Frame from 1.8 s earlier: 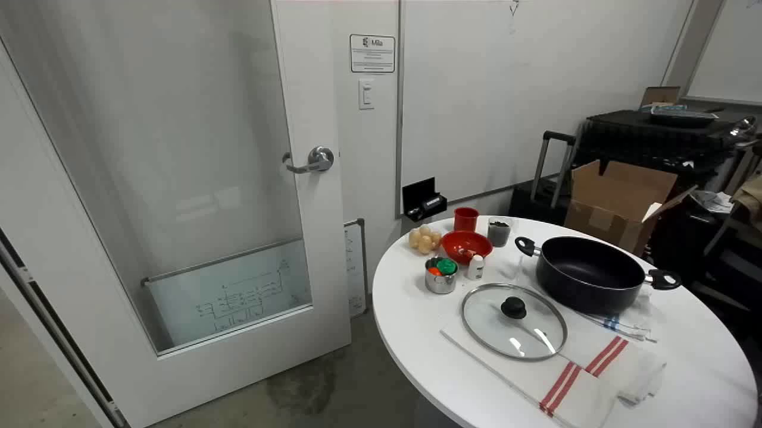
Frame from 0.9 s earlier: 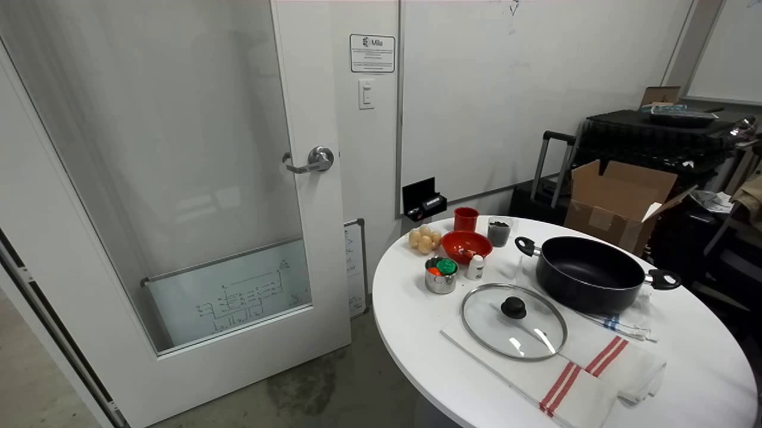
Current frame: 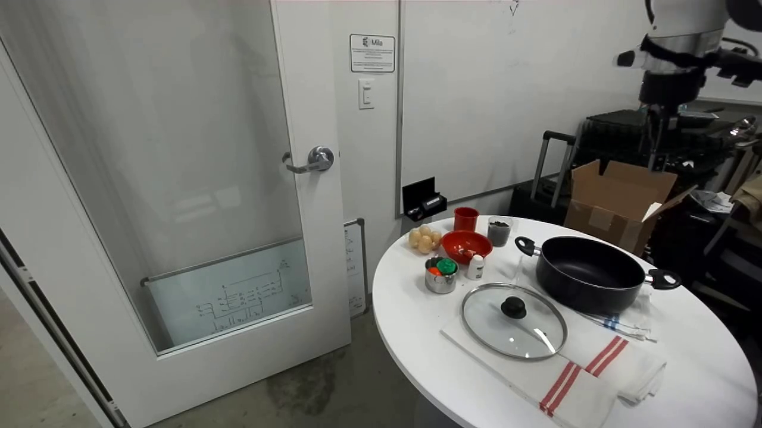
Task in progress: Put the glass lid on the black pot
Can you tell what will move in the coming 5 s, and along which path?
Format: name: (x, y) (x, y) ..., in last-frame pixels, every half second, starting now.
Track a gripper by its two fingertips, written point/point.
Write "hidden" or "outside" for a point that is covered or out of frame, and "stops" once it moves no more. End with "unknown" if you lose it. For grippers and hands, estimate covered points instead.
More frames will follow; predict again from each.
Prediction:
glass lid with black knob: (514, 321) (514, 321) (514, 321) (514, 321) (514, 321) (514, 321) (514, 321) (512, 318) (506, 299) (505, 264) (525, 240)
gripper: (643, 154)/(651, 172) (573, 195)/(582, 214) (534, 234)/(543, 254) (518, 267)/(530, 289) (512, 286)/(526, 308) (510, 294)/(525, 315) (508, 298)/(521, 315) (508, 301)/(517, 313) (498, 283)/(506, 294) (501, 249)/(508, 259) (523, 224)/(527, 233)

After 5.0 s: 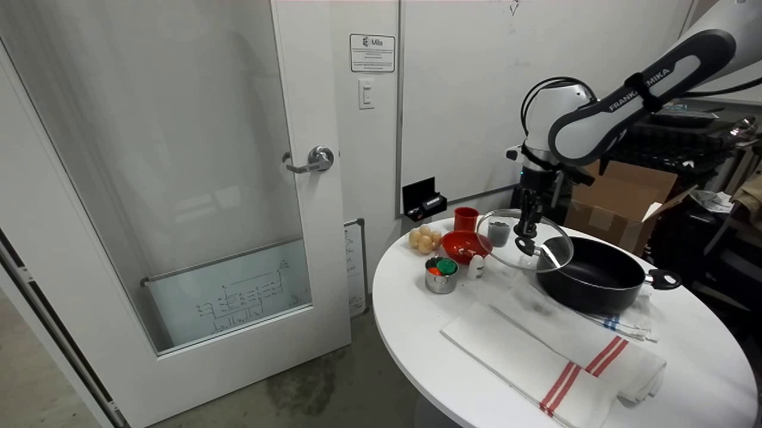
glass lid with black knob: (525, 240) (552, 235) (569, 238) (583, 245) (598, 250) (602, 251) (598, 252) (594, 255) stops
gripper: (523, 224)/(527, 233) (551, 219)/(551, 226) (569, 224)/(568, 230) (584, 231)/(581, 236) (600, 234)/(595, 239) (604, 235)/(599, 240) (601, 236)/(596, 240) (596, 238)/(591, 242) stops

